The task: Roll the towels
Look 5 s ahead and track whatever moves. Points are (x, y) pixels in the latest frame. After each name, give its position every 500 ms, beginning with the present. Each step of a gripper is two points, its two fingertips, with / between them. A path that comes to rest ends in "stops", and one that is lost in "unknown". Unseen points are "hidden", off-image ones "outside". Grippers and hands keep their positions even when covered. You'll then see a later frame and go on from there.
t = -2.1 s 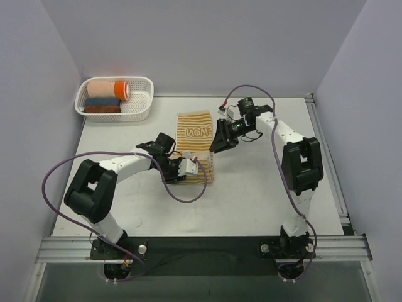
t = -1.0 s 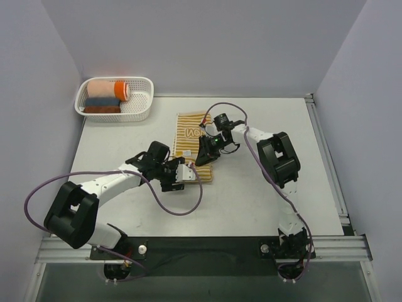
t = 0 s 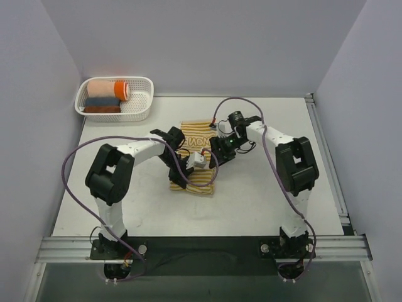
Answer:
yellow and white striped towel: (195, 157) (193, 158) (193, 158) (194, 158) (196, 160) (198, 161) (200, 162) stops
robot's left gripper: (186, 186)/(186, 187) (186, 186)/(186, 186) (185, 185)/(185, 186) (185, 185)/(185, 185) (177, 182)/(178, 182) (157, 164)/(161, 170) (180, 176)/(178, 192) (191, 176)/(187, 191) (193, 184)/(192, 187) (196, 187)/(195, 190) (196, 185)/(196, 186)
robot's right gripper: (211, 167)/(216, 166) (223, 183)/(229, 170) (198, 199)/(198, 177) (201, 192)/(201, 181) (202, 189)/(202, 186) (202, 188)/(203, 187) (201, 188)/(201, 189) (202, 186)/(203, 188) (204, 180)/(207, 183) (234, 156)/(238, 157) (237, 180)/(241, 172)

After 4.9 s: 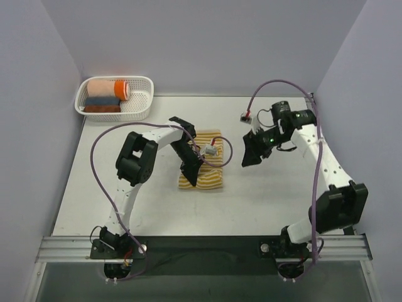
yellow and white striped towel: (203, 160) (198, 162) (197, 164) (194, 165) (192, 166) (190, 166) (191, 169) (193, 171) (195, 169) (195, 170) (198, 173)
robot's left gripper: (196, 185)/(196, 186) (195, 188)/(196, 188) (194, 189)/(194, 189) (187, 186)/(188, 186) (164, 165)/(167, 165) (150, 152)/(154, 156) (179, 172)/(179, 188) (186, 185)/(185, 190) (190, 181)/(189, 186) (188, 184)/(187, 188) (188, 186)/(188, 191)
robot's right gripper: (242, 165)/(247, 160) (217, 190)/(219, 175) (204, 194)/(205, 179) (198, 188)/(198, 183) (194, 187)/(194, 183) (192, 185)/(193, 183) (190, 189)/(192, 190) (192, 189)/(194, 190) (199, 178)/(205, 178) (195, 181)/(201, 179) (202, 164)/(211, 163)

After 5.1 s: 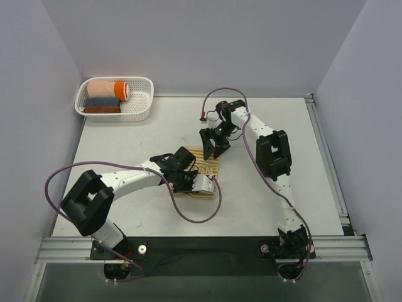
yellow and white striped towel: (199, 174) (195, 180) (194, 181) (193, 182) (193, 182) (190, 181) (186, 178) (184, 178) (183, 182) (182, 186) (182, 187)
robot's left gripper: (189, 188)/(188, 193) (189, 196)/(188, 200) (189, 197)/(188, 201) (190, 197)/(190, 199) (188, 196)/(189, 196) (187, 197)/(188, 197) (183, 195)/(185, 195) (158, 156)/(160, 159) (137, 145)/(142, 154) (167, 181)/(166, 199) (177, 190)/(175, 201)
robot's right gripper: (204, 160)/(213, 158) (195, 165)/(204, 163) (200, 150)/(211, 149) (231, 146)/(238, 139) (218, 193)/(221, 177) (201, 197)/(200, 179) (197, 196)/(197, 193) (189, 190)/(189, 186) (188, 191)/(188, 189) (186, 197)/(186, 196) (186, 196)/(186, 196)

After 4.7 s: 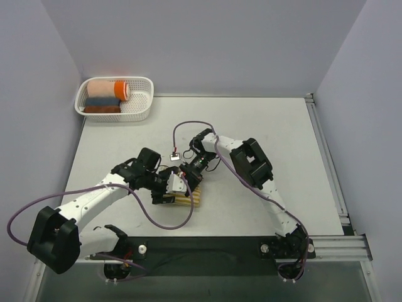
yellow and white striped towel: (182, 187) (182, 187) (182, 186) (182, 183) (182, 180) (181, 179) (177, 181) (174, 184) stops
robot's left gripper: (175, 183)/(173, 201) (176, 193)/(176, 197) (180, 190)/(179, 194) (180, 182)/(180, 183) (180, 177)/(180, 178) (180, 177)/(180, 178) (174, 171)/(174, 174) (135, 150)/(138, 156) (140, 156)/(147, 177) (171, 180)/(168, 197) (176, 181)/(174, 191)
robot's right gripper: (186, 197)/(186, 197) (187, 194)/(189, 194) (195, 170)/(200, 169) (217, 167)/(222, 162) (197, 188)/(199, 171) (193, 189)/(191, 173) (187, 181)/(186, 177) (186, 187)/(186, 184) (184, 189)/(185, 187) (184, 189)/(185, 188) (184, 185)/(186, 184)

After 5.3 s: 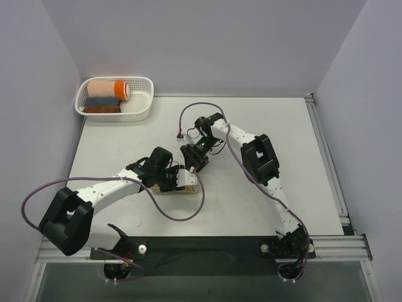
yellow and white striped towel: (175, 184) (175, 180) (174, 177) (173, 176) (170, 176) (170, 177) (172, 175) (172, 174) (168, 173) (154, 105) (138, 81)
robot's left gripper: (176, 179)/(176, 188) (175, 174)/(176, 181) (175, 173)/(177, 179) (174, 171)/(176, 176) (169, 170)/(174, 183) (170, 170)/(172, 185) (172, 170)/(174, 181) (172, 172)/(173, 181) (167, 173)/(171, 179) (155, 109)/(162, 112) (133, 82)/(141, 84)
robot's right gripper: (187, 177)/(193, 175) (197, 173)/(204, 172) (190, 176)/(196, 174) (189, 175)/(192, 173) (188, 172)/(189, 172) (187, 170)/(188, 171) (188, 168)/(190, 169) (188, 163)/(189, 163) (198, 147)/(208, 153) (219, 138)/(229, 145) (221, 142)/(230, 148)

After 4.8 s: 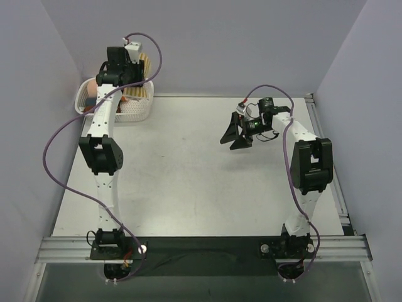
yellow and white striped towel: (138, 77) (137, 88) (135, 97) stops
robot's left gripper: (136, 79)/(144, 81) (134, 91)/(142, 93) (131, 99)/(139, 100) (130, 102)/(137, 104) (128, 103)/(140, 104) (127, 100)/(140, 101) (126, 94)/(140, 95) (126, 92)/(139, 93) (121, 85)/(139, 87) (125, 129)/(143, 131) (137, 154)/(155, 160)
robot's right gripper: (221, 142)/(230, 148) (221, 144)/(231, 150) (221, 144)/(231, 150) (221, 145)/(230, 152) (221, 145)/(230, 152) (220, 146)/(230, 152) (220, 146)/(230, 152) (220, 146)/(230, 152) (232, 141)/(243, 147) (249, 154)/(264, 157) (248, 179)/(266, 179)

